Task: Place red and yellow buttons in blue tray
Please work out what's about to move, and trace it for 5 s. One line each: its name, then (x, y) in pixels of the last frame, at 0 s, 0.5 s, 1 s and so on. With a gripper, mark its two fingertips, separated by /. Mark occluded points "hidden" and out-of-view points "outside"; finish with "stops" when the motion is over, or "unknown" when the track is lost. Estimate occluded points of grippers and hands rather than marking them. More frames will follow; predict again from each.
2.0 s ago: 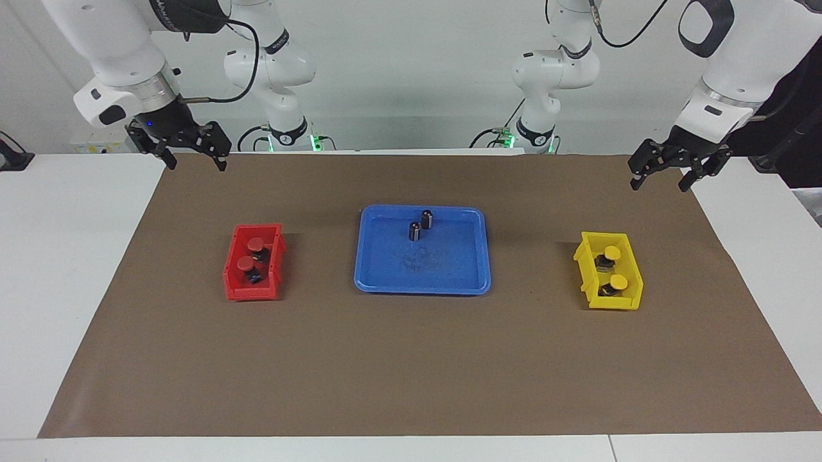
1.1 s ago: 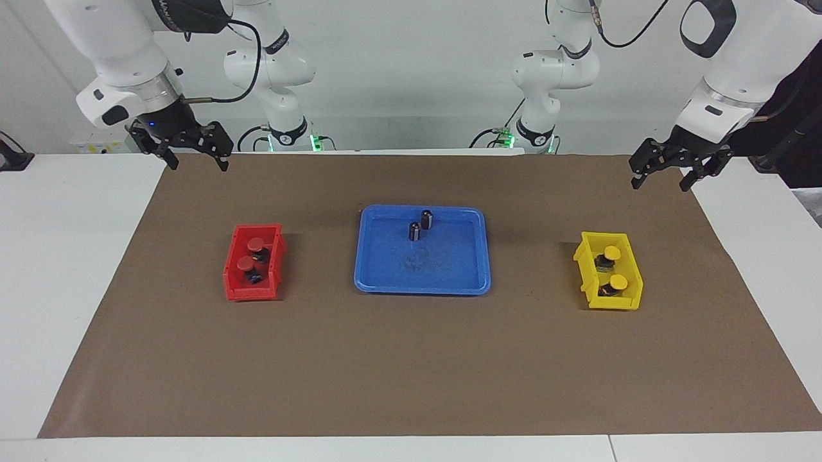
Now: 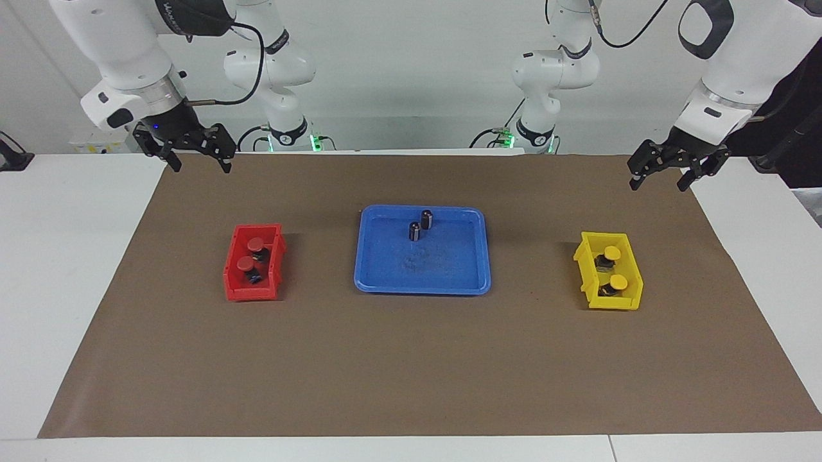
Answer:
robot's left gripper: (637, 187)/(681, 187) (631, 187)/(676, 188) (632, 188)/(677, 188) (632, 189)/(676, 190) (631, 194)/(676, 194) (629, 206)/(670, 206) (633, 240)/(666, 239) (618, 283)/(645, 282) (614, 288)/(641, 287) stops
robot's right gripper: (179, 168)/(225, 169) (181, 169)/(228, 168) (180, 172)/(227, 171) (182, 193)/(229, 192) (204, 239)/(247, 239) (223, 259)/(257, 259) (230, 262)/(260, 262) (234, 264)/(260, 263) (236, 266)/(261, 265) (240, 266)/(256, 266) (240, 253)/(259, 252)

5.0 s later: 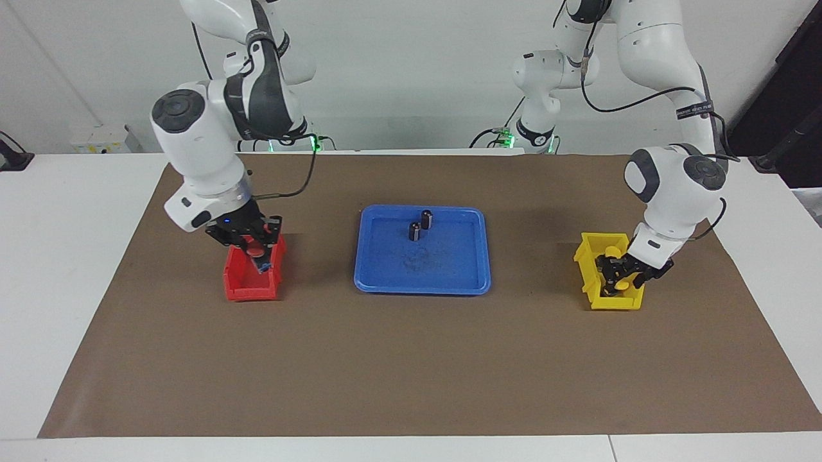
red push button: (259, 257) (368, 265) (407, 270) (414, 268) stops
red push button: hidden (258, 249) (258, 249) (258, 249) (258, 249) (258, 249) (258, 249) (258, 249) (258, 248) (258, 242) (340, 251)
yellow push button: (616, 286) (615, 287) (619, 289) (629, 291) (593, 284) (478, 265) (451, 262) (440, 261) stops
robot's left gripper: (611, 289)/(636, 287) (609, 290)/(628, 289) (612, 290)/(628, 289) (638, 291)/(656, 290) (599, 291)/(617, 290) (462, 266)/(478, 264) (444, 264)/(459, 262) (433, 264)/(450, 262) (434, 269)/(454, 266) (434, 263)/(467, 260) (529, 265)/(566, 263)
robot's right gripper: (245, 253)/(264, 252) (375, 261)/(392, 262) (403, 265)/(419, 268) (402, 267)/(421, 270) (283, 261)/(324, 265) (227, 243)/(265, 244) (233, 246)/(264, 246) (241, 247)/(268, 246) (250, 248)/(265, 247) (248, 239)/(265, 238) (336, 249)/(352, 249)

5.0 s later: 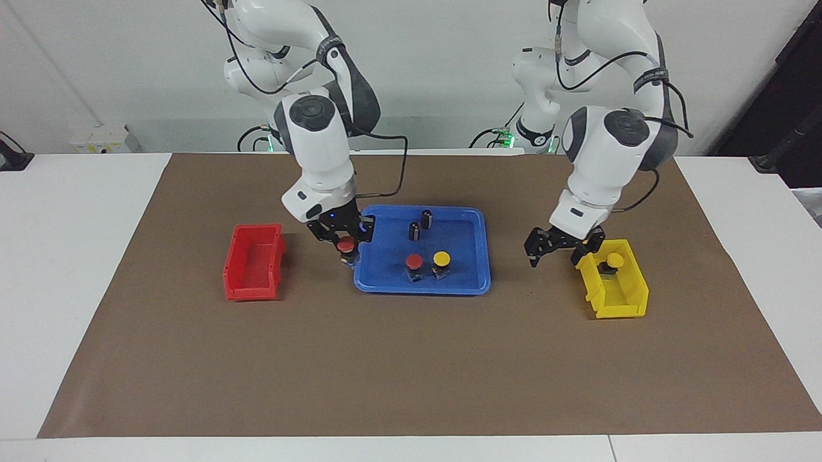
red push button: (347, 252) (375, 260) stops
yellow push button: (610, 264) (610, 264) (610, 264) (610, 264) (610, 264) (611, 265) (579, 263) (527, 259) (493, 260) (468, 262) (467, 263)
robot's left gripper: (536, 266)/(573, 264) (591, 265)/(627, 264) (610, 264)/(637, 263) (612, 263)/(638, 260) (608, 264)/(633, 262) (605, 266)/(627, 263) (614, 265)/(629, 264) (553, 257)/(571, 256) (471, 261)/(487, 260) (461, 262)/(477, 262) (454, 259)/(488, 258)
robot's right gripper: (341, 250)/(357, 250) (367, 258)/(382, 258) (369, 256)/(384, 257) (358, 257)/(388, 258) (261, 231)/(303, 238) (171, 170)/(216, 175) (145, 162)/(192, 165) stops

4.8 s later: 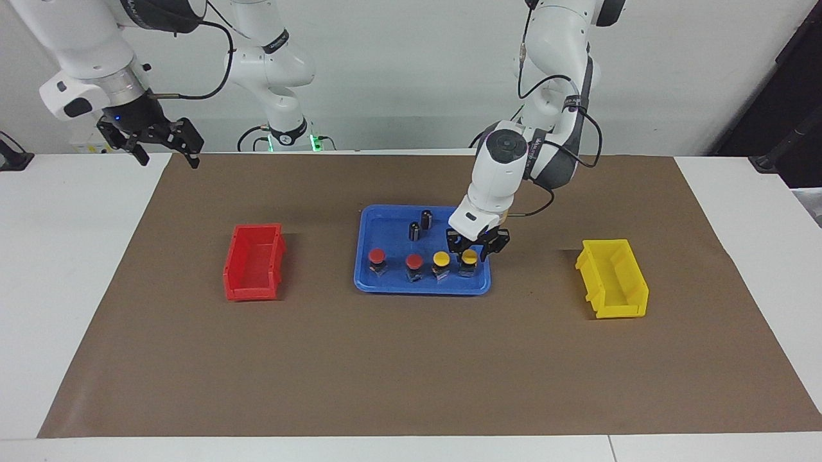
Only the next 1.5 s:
robot's left gripper: (459, 261)/(480, 261) (464, 249)/(502, 249) (536, 215)/(577, 217) (607, 195)/(650, 195)

